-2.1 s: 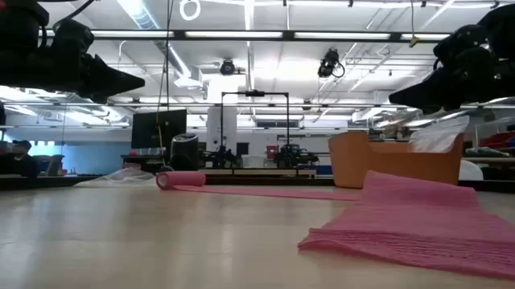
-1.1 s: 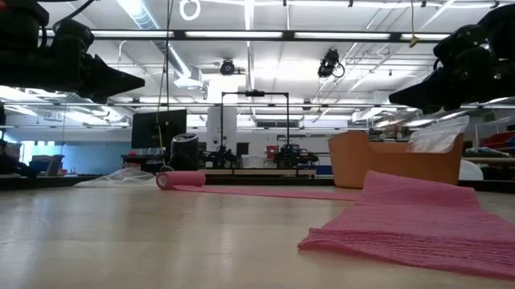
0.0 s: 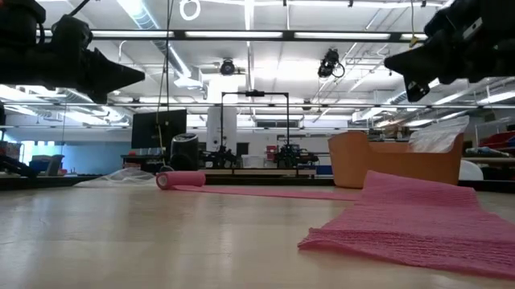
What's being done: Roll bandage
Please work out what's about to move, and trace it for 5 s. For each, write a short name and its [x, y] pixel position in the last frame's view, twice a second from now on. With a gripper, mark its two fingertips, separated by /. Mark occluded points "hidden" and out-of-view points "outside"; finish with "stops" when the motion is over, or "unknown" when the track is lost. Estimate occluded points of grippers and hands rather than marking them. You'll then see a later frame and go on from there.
pink bandage: [378, 210] [378, 210] [378, 210] [378, 210] [378, 210] [378, 210] [378, 210] [378, 211] [375, 196] [365, 150] [356, 127]
robot's left gripper: [144, 78]/[144, 77] [142, 90]/[142, 90] [142, 93]/[142, 93] [142, 94]/[142, 93] [142, 94]/[142, 93] [142, 94]/[142, 93] [142, 94]/[142, 94] [142, 95]/[142, 94] [142, 97]/[142, 96] [142, 97]/[142, 96] [143, 93]/[143, 92]
robot's right gripper: [384, 61]/[384, 62] [379, 41]/[379, 42] [391, 44]/[382, 61] [475, 198]/[454, 201] [500, 229]/[483, 228] [504, 229]/[495, 229] [501, 231]/[487, 230] outside outside [414, 29]/[414, 30] outside

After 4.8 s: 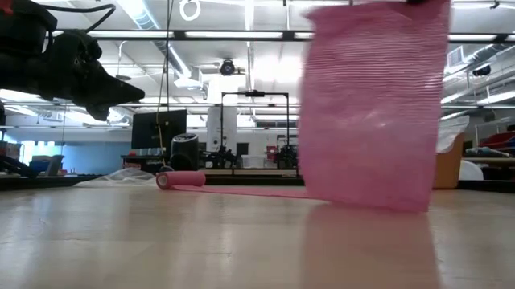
pink bandage: [359, 117] [351, 145] [344, 173] [338, 196] stops
robot's left gripper: [142, 97]/[142, 96] [144, 90]/[144, 89] [147, 94]/[147, 93] [150, 96]/[150, 96] [151, 96]/[150, 95] [147, 96]/[147, 94] [148, 138]/[149, 134] [156, 156]/[165, 142] [152, 171]/[163, 159] [162, 176]/[173, 163] [178, 172]/[189, 161]
robot's right gripper: [424, 7]/[424, 7] outside outside outside outside outside [412, 91]/[411, 89] [322, 107]/[321, 104] [244, 116]/[244, 116] [268, 126]/[268, 126] [281, 129]/[281, 129]

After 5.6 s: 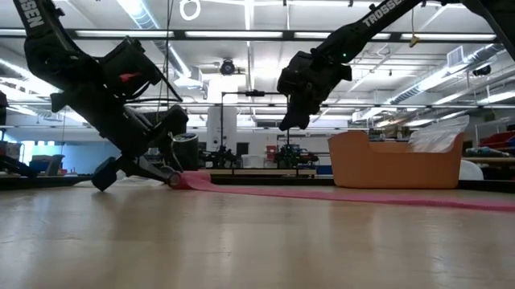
robot's left gripper: [168, 182]/[181, 172] [175, 178]/[187, 167] [171, 178]/[182, 168] [169, 183]/[181, 174] [170, 181]/[182, 173] [178, 177]/[189, 168] [177, 183]/[188, 175] [181, 183]/[181, 182] [186, 178]/[186, 178] [191, 177]/[192, 176] [193, 161]/[201, 157]
robot's right gripper: [280, 128]/[280, 128] [278, 127]/[278, 127] [278, 127]/[278, 127] [277, 126]/[277, 127] [276, 126]/[276, 126] [275, 125]/[275, 126] [275, 125]/[275, 125] [274, 125]/[274, 125] [268, 131]/[268, 131] [289, 162]/[289, 162] [290, 157]/[290, 157]

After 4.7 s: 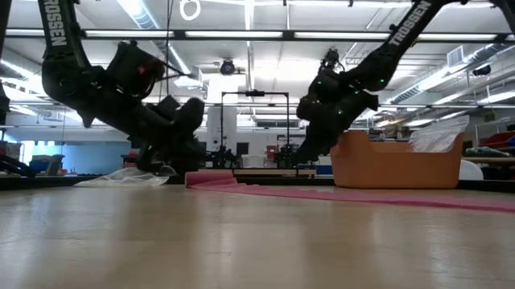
pink bandage: [346, 196] [346, 196] [346, 196] [348, 196] [351, 196] [355, 195] [348, 193] [334, 191] [325, 189] stops
robot's left gripper: [204, 157]/[208, 155] [192, 152]/[200, 149] [176, 174]/[186, 169] [184, 182]/[193, 177] [197, 182]/[206, 177] [205, 183]/[213, 179] [220, 157]/[221, 157] [209, 131]/[210, 131] [195, 130]/[195, 131] [199, 131]/[200, 132] [199, 132]/[200, 133]
robot's right gripper: [294, 162]/[294, 162] [290, 157]/[290, 157] [289, 156]/[289, 156] [289, 156]/[289, 156] [286, 152]/[286, 152] [286, 150]/[286, 150] [290, 139]/[290, 139] [321, 107]/[321, 108] [387, 110]/[386, 111] outside outside

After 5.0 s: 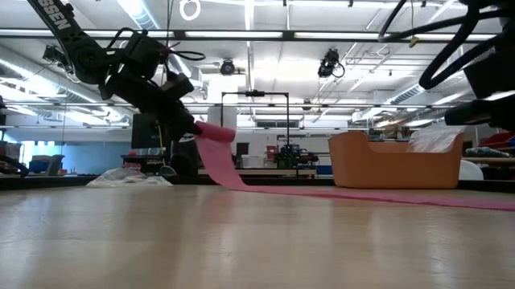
pink bandage: [322, 189] [344, 178] [355, 163] [319, 134] [284, 106] [288, 86] [297, 78] [305, 57] [310, 25] [310, 50] [314, 112]
robot's left gripper: [199, 132]/[200, 133] [198, 134]/[198, 134] [196, 137]/[196, 137] [202, 142]/[202, 143] [218, 150]/[218, 151] [246, 126]/[246, 126] [246, 132]/[246, 132] [249, 90]/[248, 90] outside outside outside

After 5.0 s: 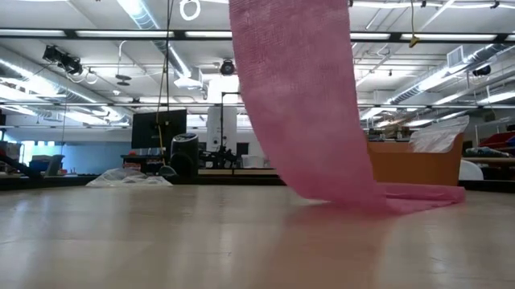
pink bandage: [314, 112] [311, 109] [274, 95] [252, 91] [256, 88] [259, 75] [263, 63] [263, 34] [263, 25] [263, 36] [261, 45]
robot's left gripper: outside outside outside outside outside outside outside outside [217, 22]/[217, 22] [222, 60]/[222, 60] [223, 78]/[223, 78]
robot's right gripper: outside outside [314, 34]/[322, 38] [302, 65]/[312, 80] [269, 117]/[287, 126] [256, 163]/[275, 169] [258, 177]/[258, 177] outside outside outside outside

